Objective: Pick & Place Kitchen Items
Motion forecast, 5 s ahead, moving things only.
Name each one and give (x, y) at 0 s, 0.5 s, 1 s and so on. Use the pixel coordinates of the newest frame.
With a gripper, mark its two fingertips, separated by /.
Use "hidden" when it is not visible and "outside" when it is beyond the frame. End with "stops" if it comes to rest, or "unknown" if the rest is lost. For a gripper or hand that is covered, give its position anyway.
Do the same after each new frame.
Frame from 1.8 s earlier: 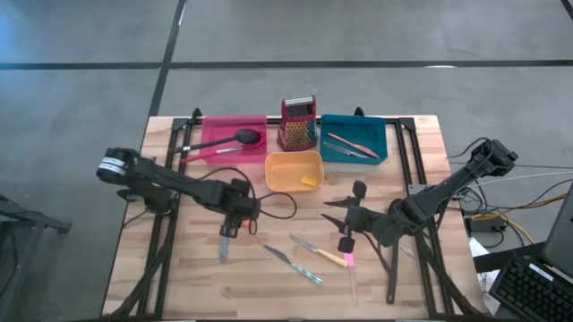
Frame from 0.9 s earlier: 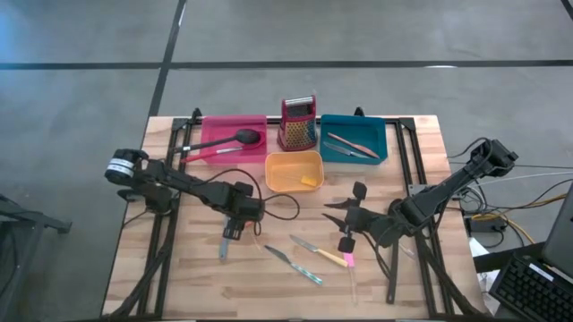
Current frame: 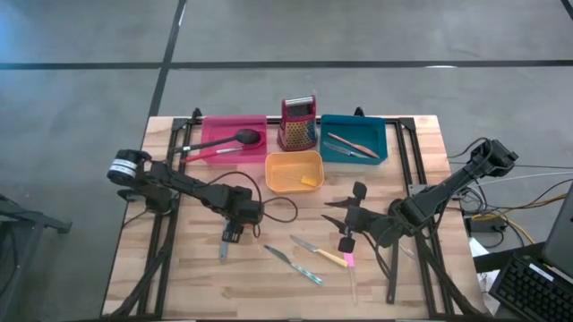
orange silicone brush with clear handle: (252, 231) (254, 229) (257, 225) (264, 214) (277, 190) (283, 180) (289, 171) stops
robot's left gripper: (244, 215)/(241, 227) (246, 217)/(243, 226) (247, 217)/(247, 219) (257, 197)/(257, 199) (272, 170)/(272, 172) (279, 161)/(279, 162) (282, 163)/(282, 165) (280, 169)/(280, 170) (282, 168)/(282, 170) (279, 163)/(279, 170) (283, 153)/(283, 161)

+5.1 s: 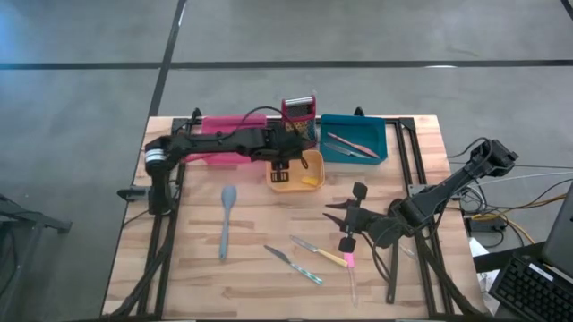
robot's left gripper: (284, 150)/(285, 159) (280, 147)/(283, 157) (271, 191)/(274, 202) (266, 210)/(268, 221) (258, 207)/(260, 218) stops
robot's right gripper: (324, 213)/(325, 206) (323, 214)/(326, 205) (323, 215)/(326, 205) (328, 222)/(330, 215) (332, 230)/(333, 226) (333, 253)/(333, 245) (329, 262)/(330, 251) (333, 265)/(335, 252) (333, 261)/(336, 250) (333, 254)/(335, 248) (330, 248)/(331, 246)

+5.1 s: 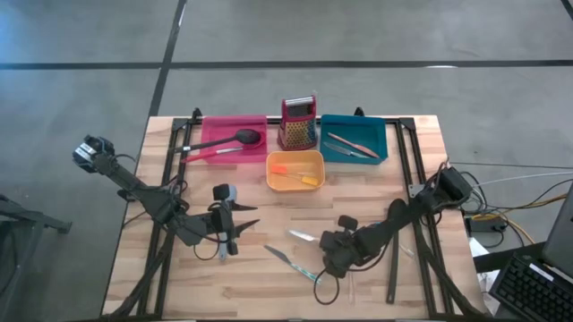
knife with pale yellow handle: (320, 241) (326, 210) (338, 170) (352, 140) (359, 129) (356, 130) (356, 136) (353, 141) (350, 144) stops
robot's right gripper: (330, 245)/(331, 242) (339, 217)/(340, 214) (357, 180)/(358, 177) (369, 149)/(371, 146) (379, 137)/(381, 135) (372, 135)/(374, 133) (367, 145)/(369, 143) (364, 151)/(365, 149) (358, 150)/(360, 146) (359, 144)/(364, 136) (365, 134)/(369, 128)

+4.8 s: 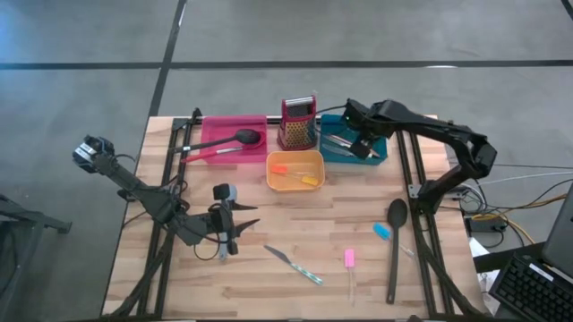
black serving spoon: (395, 245) (395, 245) (395, 245) (395, 245) (395, 245) (395, 245) (395, 245) (393, 246) (392, 248) (383, 242) (371, 236)
robot's right gripper: (366, 139)/(371, 132) (360, 132)/(363, 128) (358, 160)/(359, 160) (374, 199)/(374, 199) (394, 233)/(395, 233) (390, 247)/(398, 242) (386, 254)/(399, 247) (388, 257)/(398, 252) (392, 255)/(395, 253) (383, 249)/(386, 247) (370, 241)/(372, 239)

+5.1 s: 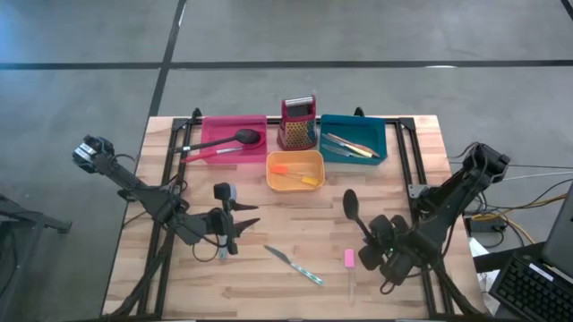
black serving spoon: (369, 234) (357, 229) (342, 233) (327, 233) (321, 233) (321, 233) (318, 231) (308, 225) (252, 165) (239, 121) (233, 119)
robot's left gripper: (258, 207)/(260, 218) (258, 207)/(260, 218) (263, 194)/(266, 204) (285, 210)/(284, 220) (306, 220)/(305, 230) (321, 227)/(320, 238) (328, 229)/(326, 240) (312, 216)/(311, 222) (249, 160)/(251, 166) (214, 130)/(217, 135) (204, 126)/(206, 131)
robot's right gripper: (365, 239)/(367, 237) (348, 219)/(350, 216) (335, 228)/(337, 224) (315, 233)/(316, 228) (314, 231)/(314, 226) (313, 231)/(314, 226) (313, 232)/(314, 227) stops

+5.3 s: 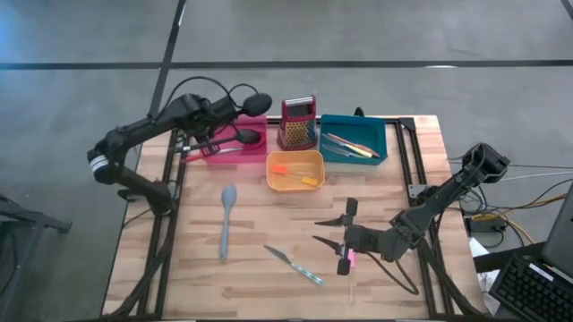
black serving spoon: (230, 117) (220, 130) (221, 139) stops
robot's left gripper: (200, 125)/(202, 130) (189, 138)/(191, 142) (193, 146)/(194, 151) (191, 141)/(192, 148) (185, 138)/(191, 153) (204, 129)/(214, 142) (250, 158)/(252, 178) (259, 193)/(257, 214) stops
robot's right gripper: (313, 235)/(314, 224) (313, 233)/(314, 226) (313, 231)/(314, 228) (313, 231)/(314, 228) (312, 233)/(314, 225) (312, 234)/(314, 224) (313, 233)/(314, 227) (313, 231)/(313, 230) (316, 225)/(316, 224) (327, 213)/(327, 213) (326, 213)/(326, 212)

